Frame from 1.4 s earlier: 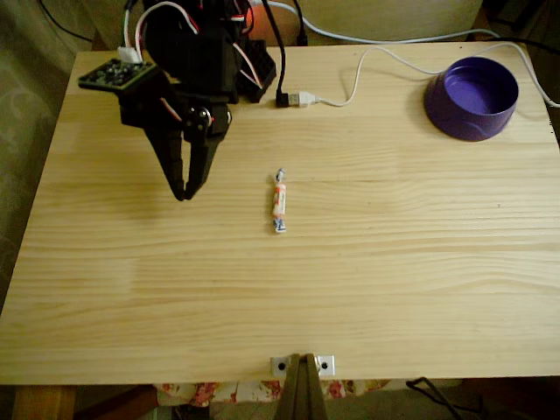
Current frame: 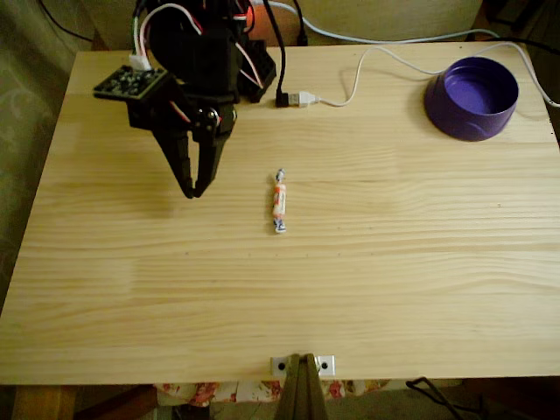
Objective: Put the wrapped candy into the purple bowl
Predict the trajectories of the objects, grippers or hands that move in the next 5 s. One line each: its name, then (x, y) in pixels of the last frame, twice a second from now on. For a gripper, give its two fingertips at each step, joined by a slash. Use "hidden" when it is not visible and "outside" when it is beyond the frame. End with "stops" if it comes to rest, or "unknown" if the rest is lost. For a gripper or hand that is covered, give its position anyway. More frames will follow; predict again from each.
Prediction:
wrapped candy: (279, 201) (279, 201) (279, 201) (279, 201) (279, 201) (279, 201) (280, 201) (277, 199) (281, 182) (370, 102) (467, 59)
gripper: (194, 198)/(196, 198) (207, 193)/(209, 194) (204, 186)/(206, 186) (255, 177)/(261, 178) (278, 190)/(301, 193) (268, 196)/(287, 200) (278, 196)/(294, 198) (275, 194)/(284, 196) (262, 197)/(272, 199) (382, 108)/(396, 98) (491, 58)/(496, 46)

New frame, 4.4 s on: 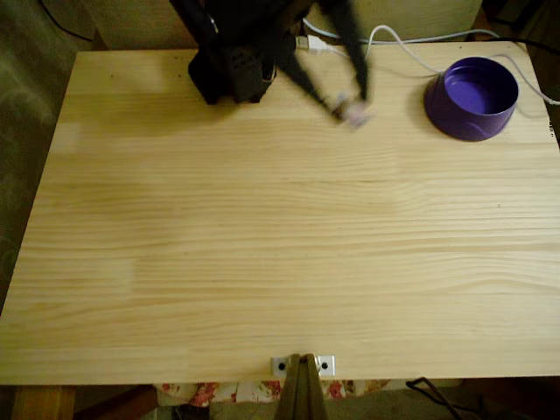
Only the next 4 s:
wrapped candy: (351, 110) (448, 68) (507, 44) (510, 49) (481, 87) (477, 98) stops
gripper: (348, 127)/(362, 119) (478, 65)/(485, 53) (496, 67)/(499, 57) (504, 63)/(505, 54) (513, 59)/(517, 35) (522, 86)/(524, 83) (216, 182)/(219, 181) (187, 194)/(189, 194) (197, 193)/(199, 193)

